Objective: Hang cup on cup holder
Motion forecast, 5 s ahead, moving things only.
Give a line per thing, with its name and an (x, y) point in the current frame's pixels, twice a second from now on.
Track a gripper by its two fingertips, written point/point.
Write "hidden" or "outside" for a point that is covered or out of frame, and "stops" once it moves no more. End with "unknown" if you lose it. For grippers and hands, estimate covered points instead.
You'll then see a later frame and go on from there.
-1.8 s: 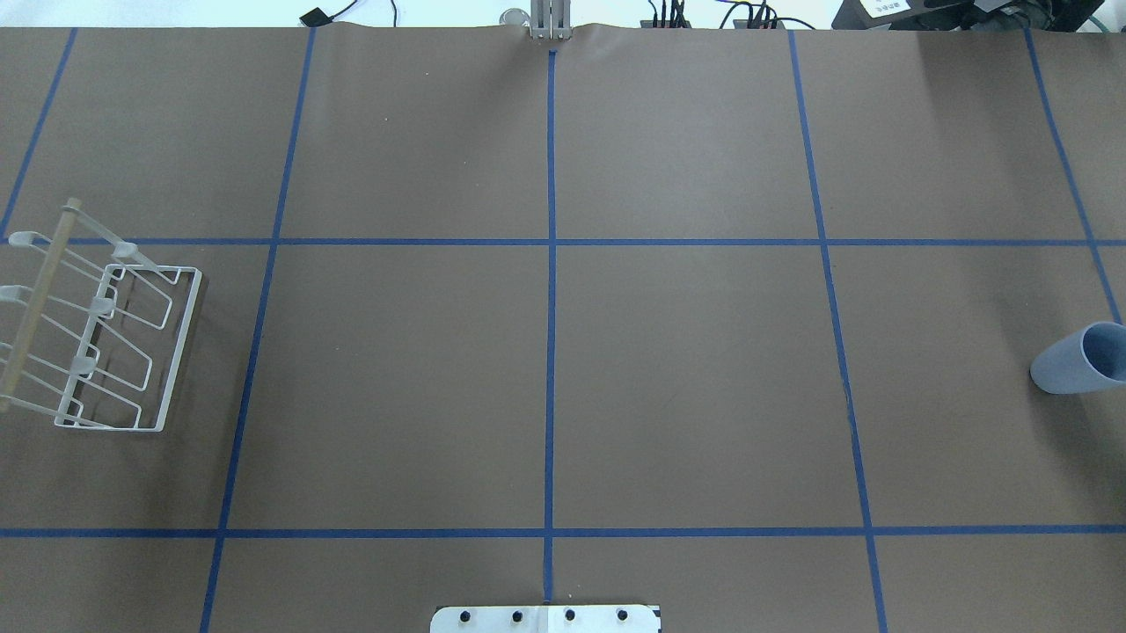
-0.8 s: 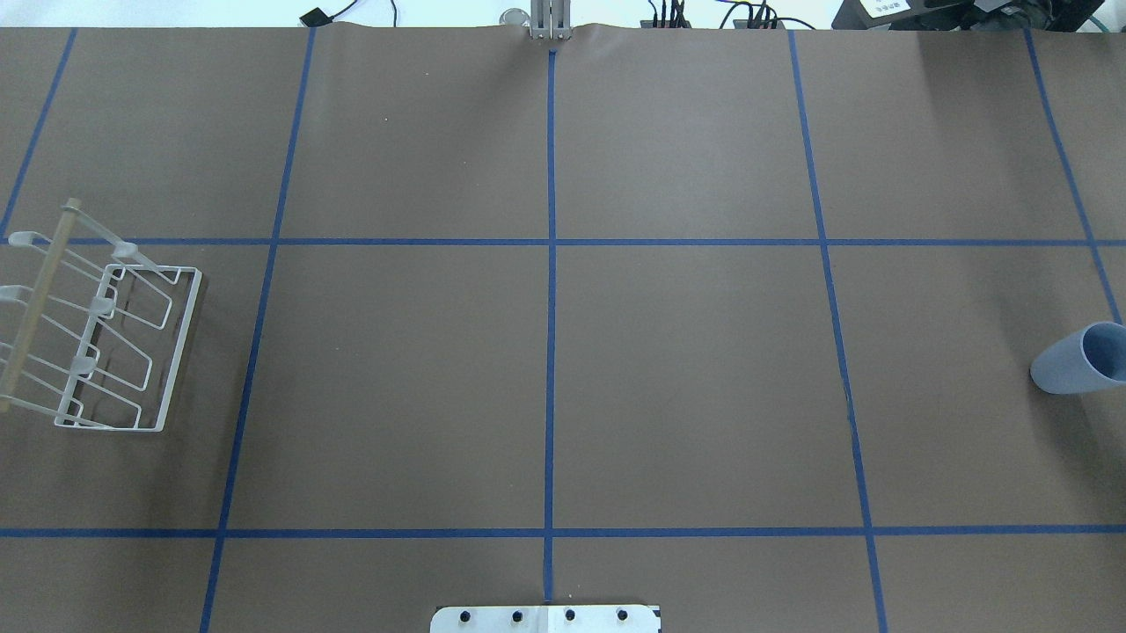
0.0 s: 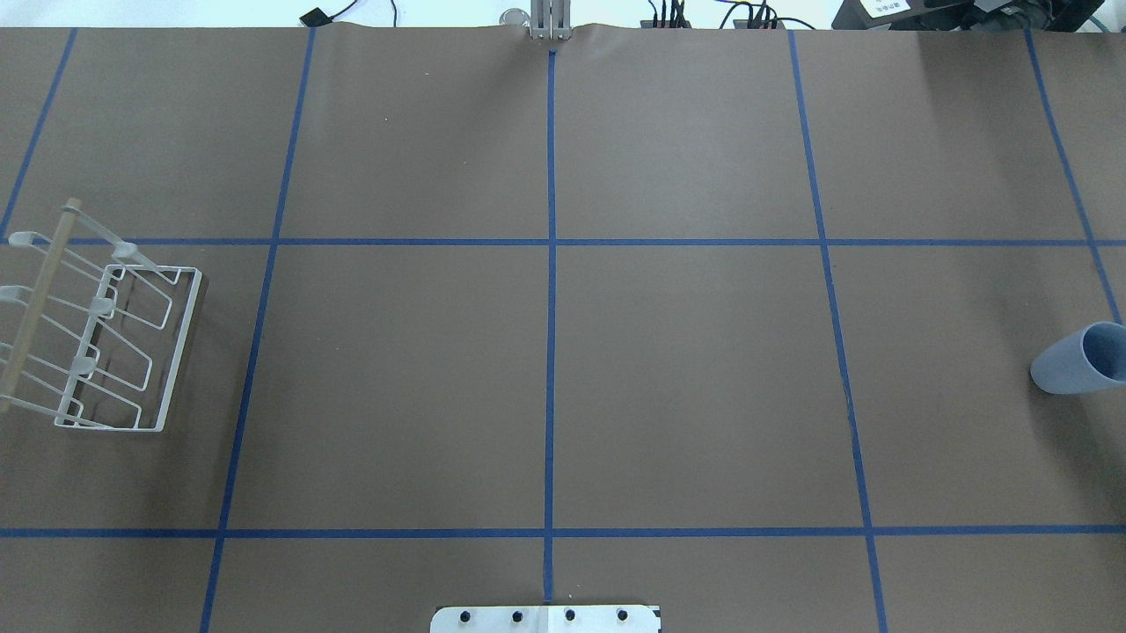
light blue cup: (1080, 359) (1080, 359) (1080, 359) (1080, 359) (1080, 359) (1080, 359) (1078, 352) (1067, 329) (1036, 291) (958, 257) (850, 229)
robot's left gripper: outside outside outside outside outside outside outside outside outside outside (20, 182)/(76, 167)
robot's right gripper: outside outside outside (1122, 350)/outside (1117, 360)/outside (1102, 369)/outside (1108, 361)/(1113, 358) (1104, 333)/(1106, 332) (1076, 298)/(1078, 297) (989, 266)/(991, 266) (874, 250)/(877, 251)

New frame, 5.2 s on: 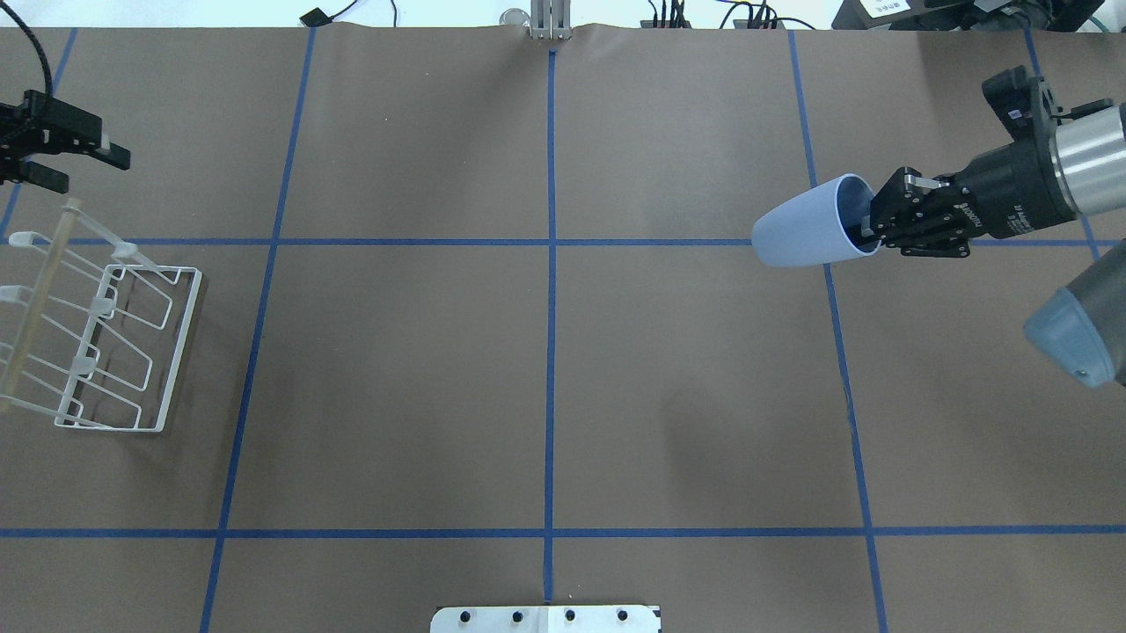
light blue cup: (816, 223) (727, 220) (664, 233) (631, 253) (603, 252) (588, 267) (578, 288) (564, 302) (552, 310) (544, 317) (544, 320)
robot's left gripper: (73, 184)/(128, 163) (220, 205)/(272, 168) (344, 261)/(389, 215) (398, 282)/(427, 219) (440, 316)/(447, 238) (473, 341)/(465, 253) (481, 346)/(468, 254) (495, 364)/(479, 272) (501, 365)/(484, 272) (507, 369)/(490, 275) (512, 362)/(495, 275)
robot's right gripper: (839, 248)/(842, 250) (747, 250)/(750, 253) (695, 268)/(697, 271) (658, 290)/(660, 293) (624, 294)/(625, 298) (611, 315)/(611, 320) (599, 346)/(600, 351) (586, 348)/(587, 353) (577, 358)/(577, 363) (568, 364)/(568, 369) (566, 369)/(566, 374)

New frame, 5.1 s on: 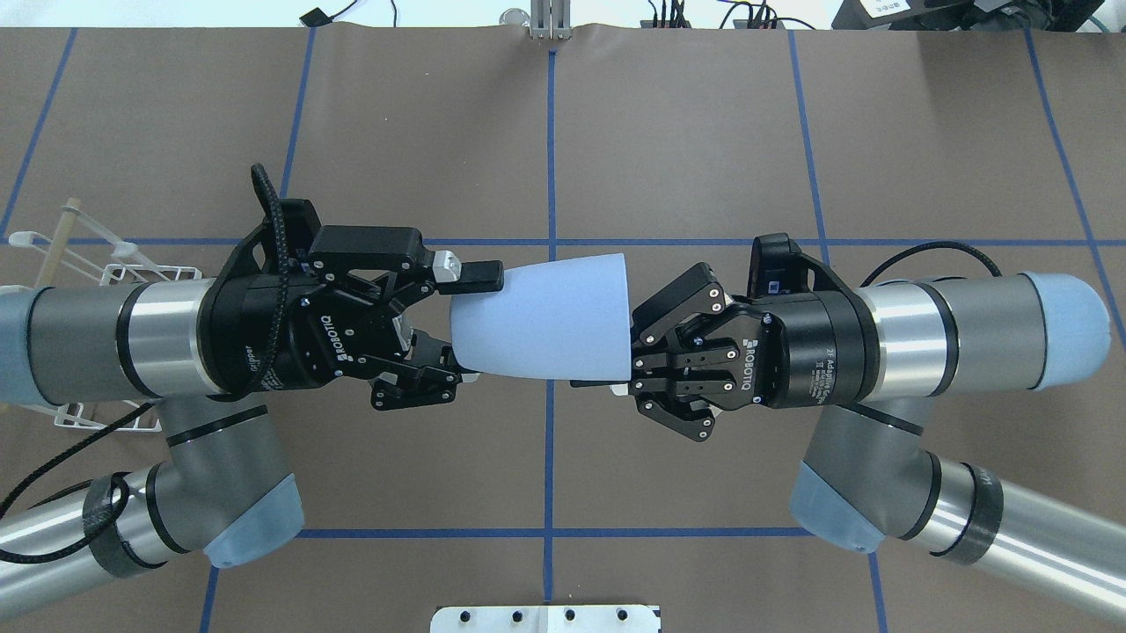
light blue cup: (544, 320) (544, 320) (543, 320) (500, 279) (408, 216) (301, 160) (178, 119) (97, 108) (97, 157) (97, 207) (99, 238)
robot's left gripper: (513, 359)/(496, 275) (517, 351)/(502, 277) (513, 354)/(498, 278) (483, 329)/(467, 256) (395, 227)/(376, 156) (281, 185)/(282, 137) (146, 118)/(170, 87) (48, 95)/(92, 82) (34, 156)/(88, 151) (42, 201)/(100, 198) (64, 220)/(120, 219)
robot's right gripper: (566, 369)/(566, 375) (574, 330)/(577, 402) (599, 292)/(601, 389) (688, 221)/(682, 304) (794, 196)/(791, 253) (898, 149)/(906, 193) (974, 130)/(1009, 154) (1076, 128)/outside (1111, 143)/outside (1116, 151)/outside (1114, 155)/outside

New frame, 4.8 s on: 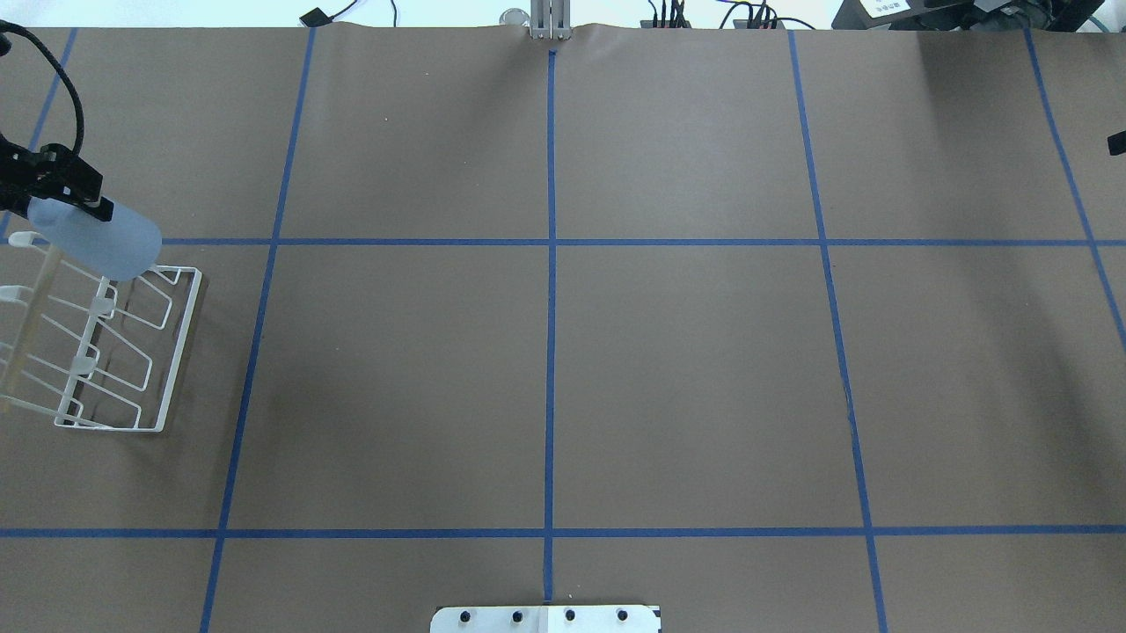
light blue cup: (97, 234) (102, 243) (107, 252) (112, 261) (118, 266) (131, 270) (146, 274) stops
robot's left gripper: (57, 215)/(113, 213) (66, 223)/(122, 223) (66, 229)/(122, 229) (78, 240)/(133, 241) (86, 246)/(141, 248) (80, 251)/(152, 254) (22, 227)/(93, 240) outside outside outside outside
robot's right gripper: (1114, 153)/outside (1114, 157)/outside (1115, 159)/outside (1114, 161)/outside (1114, 162)/outside (1112, 162)/outside (1110, 165)/outside (1120, 175)/outside outside outside outside

